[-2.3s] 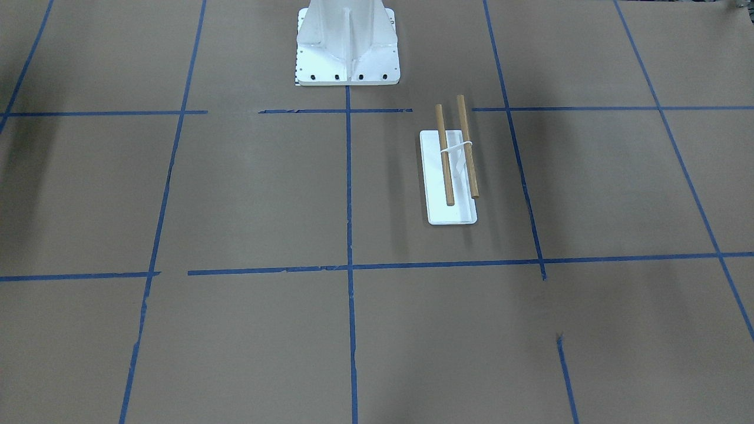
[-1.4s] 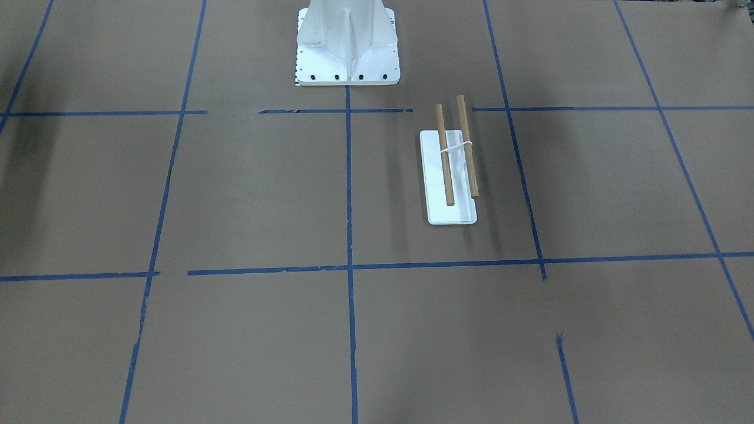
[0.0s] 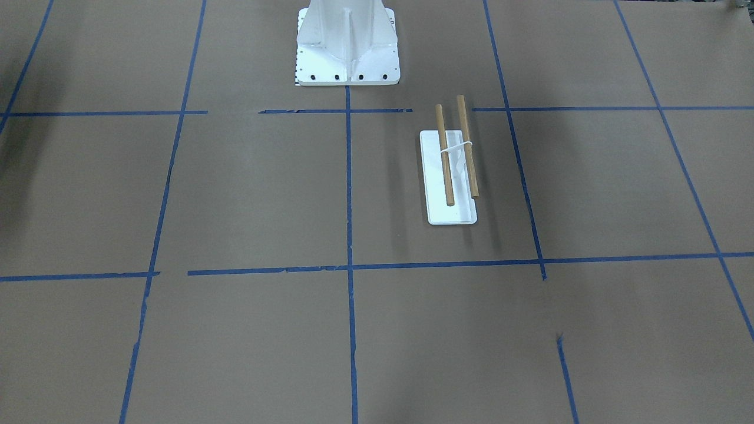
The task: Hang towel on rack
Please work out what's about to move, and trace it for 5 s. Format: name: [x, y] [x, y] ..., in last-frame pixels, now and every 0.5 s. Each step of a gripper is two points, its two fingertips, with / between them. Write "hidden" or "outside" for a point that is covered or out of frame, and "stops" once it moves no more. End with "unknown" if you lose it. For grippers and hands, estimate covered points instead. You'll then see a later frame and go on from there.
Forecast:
purple towel: hidden hidden hidden hidden hidden hidden hidden hidden hidden [239, 127] [265, 132]
robot's left gripper: outside outside outside outside outside outside outside [737, 147]/[704, 135] [662, 153]/[630, 137] [543, 176]/[502, 159] [439, 146]/[400, 144]
robot's right gripper: outside outside outside outside outside outside outside outside [60, 108]/[58, 109] [185, 82]/[183, 82] [243, 72]/[242, 72]

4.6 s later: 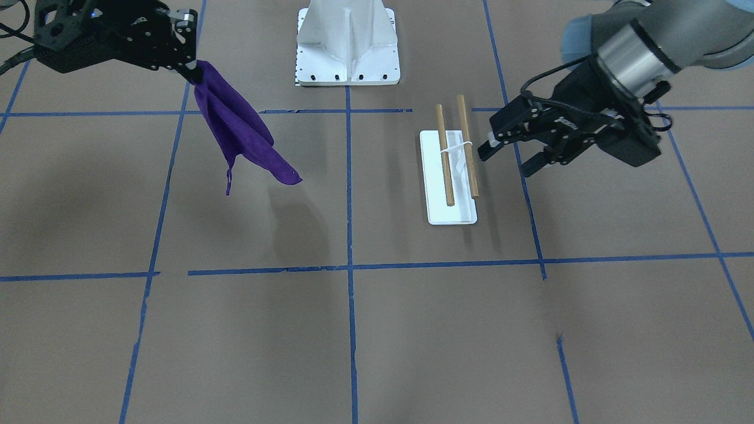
purple towel: [239, 127] [272, 133] [306, 139] [321, 143] [326, 148] [332, 146] [331, 146] [329, 146] [331, 144] [338, 140] [377, 145]
robot's left gripper: [518, 175]/[476, 159] [424, 138]/[387, 138] [382, 116]/[345, 123] [355, 109]/[318, 121] [336, 99]/[306, 109] [327, 96]/[303, 104] [319, 97]/[308, 101] [314, 99]/[314, 99] [314, 98]/[314, 98] [328, 93]/[327, 93] [385, 91]/[384, 91]
robot's right gripper: [202, 78]/[200, 79] [252, 71]/[251, 72] [290, 70]/[289, 71] [309, 72]/[307, 73] [318, 75]/[317, 76] [321, 76]/[319, 77] [321, 74]/[319, 75] [320, 74]/[319, 74] [328, 70]/[304, 83] [287, 57]/[235, 83] [170, 80]/[117, 94]

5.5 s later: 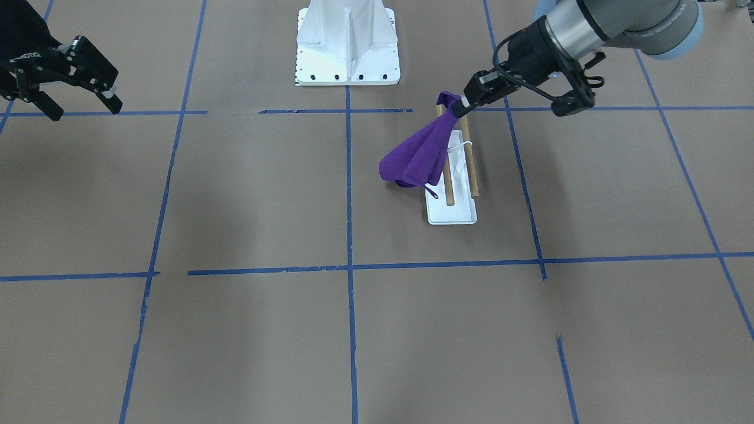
purple towel: [422, 153] [445, 160] [467, 166] [470, 167] [473, 167] [471, 169] [450, 178] stops
robot's left gripper: [451, 116]/[450, 116] [515, 139]/[514, 139] [529, 152]/[528, 152] [533, 159]/[532, 160] [540, 163]/[540, 163] [545, 166]/[544, 166] [576, 170]/[552, 176] [642, 178]/[608, 176] outside/[711, 176] outside/[753, 166] outside/[746, 158]
robot's right gripper: [119, 110]/[64, 116] [97, 115]/[42, 121] [85, 117]/[29, 123] [80, 119]/[23, 125] [77, 122]/[20, 128] [73, 121]/[16, 127] [55, 127]/outside outside outside outside outside

